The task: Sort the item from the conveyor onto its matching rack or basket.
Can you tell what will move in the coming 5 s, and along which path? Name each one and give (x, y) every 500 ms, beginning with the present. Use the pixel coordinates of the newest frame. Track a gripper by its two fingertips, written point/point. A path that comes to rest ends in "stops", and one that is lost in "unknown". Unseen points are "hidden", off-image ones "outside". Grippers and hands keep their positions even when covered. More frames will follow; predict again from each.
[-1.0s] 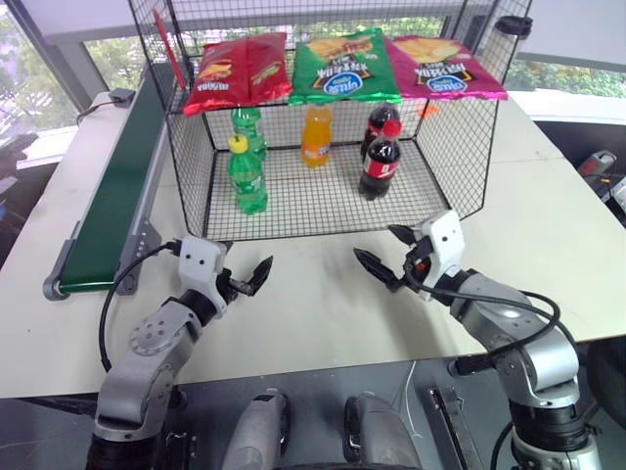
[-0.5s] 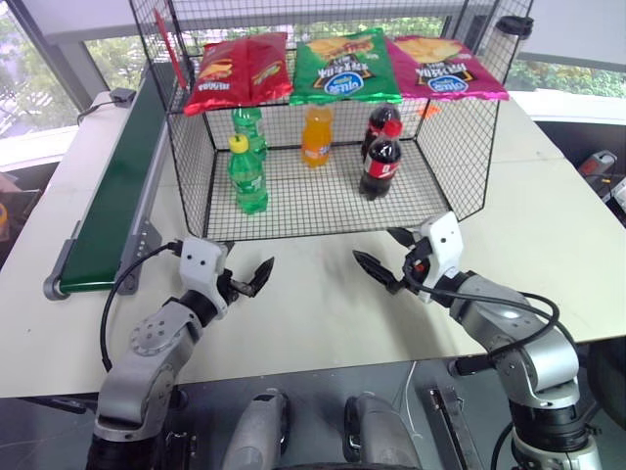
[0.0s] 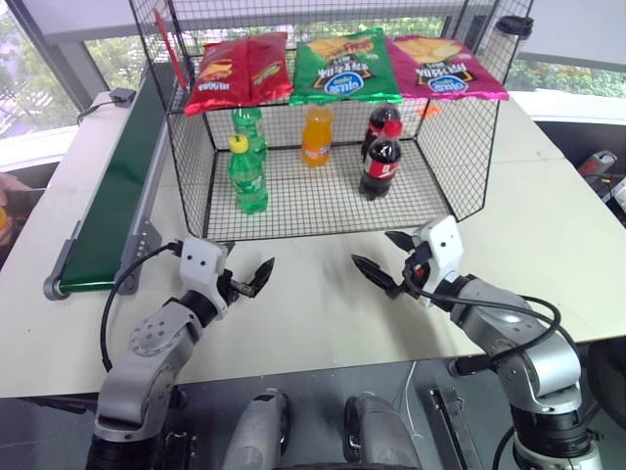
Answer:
orange soda bottle with blue cap: (2, 224) hidden hidden (137, 60) (122, 84) (109, 110) (94, 140) (71, 183) (55, 218) (84, 225) (156, 217)
left gripper: (235, 243)/(275, 258) (218, 237)/(261, 247) (151, 229)/(202, 234) (83, 221)/(143, 221) (71, 234)/(131, 231) (63, 239)/(123, 234) (57, 243)/(115, 236) (55, 234)/(111, 227) (62, 236)/(112, 229) (97, 239)/(144, 239) (171, 234)/(209, 250)
right gripper: (351, 256)/(384, 232) (345, 271)/(374, 242) (331, 278)/(354, 240) (317, 285)/(334, 239) (316, 286)/(333, 240) (315, 287)/(333, 242) (316, 290)/(334, 245) (317, 290)/(335, 246) (318, 290)/(337, 246) (318, 287)/(336, 244) (315, 281)/(332, 236)

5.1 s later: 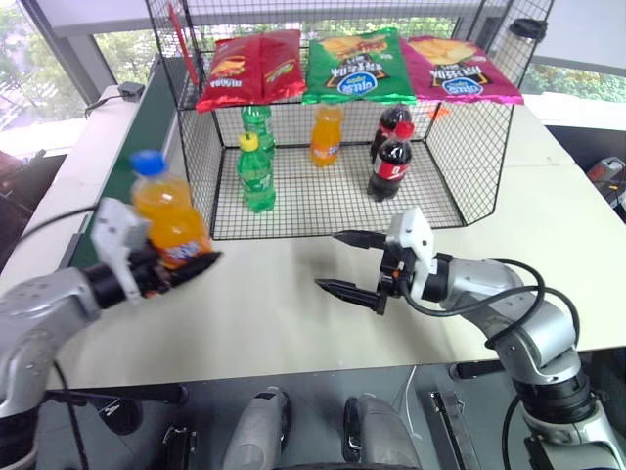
orange soda bottle with blue cap: (170, 215) (274, 247) (302, 255) (308, 252) (312, 249) (314, 248) (317, 250) (334, 214) (341, 182) (336, 175) (334, 175)
left gripper: (186, 233)/(222, 253) (290, 260)/(300, 291) (312, 271)/(322, 301) (318, 268)/(328, 297) (322, 264)/(333, 293) (325, 259)/(335, 290) (304, 249)/(315, 291) (278, 222)/(301, 260) (258, 200)/(294, 227) (250, 193)/(289, 215) (248, 195)/(289, 217)
right gripper: (314, 280)/(332, 235) (313, 277)/(330, 231) (299, 267)/(317, 221) (296, 261)/(314, 220) (295, 255)/(314, 219) (294, 251)/(312, 219) (296, 251)/(315, 220) (314, 209)/(337, 187) (323, 172)/(350, 157) (318, 160)/(350, 147) (319, 168)/(356, 152)

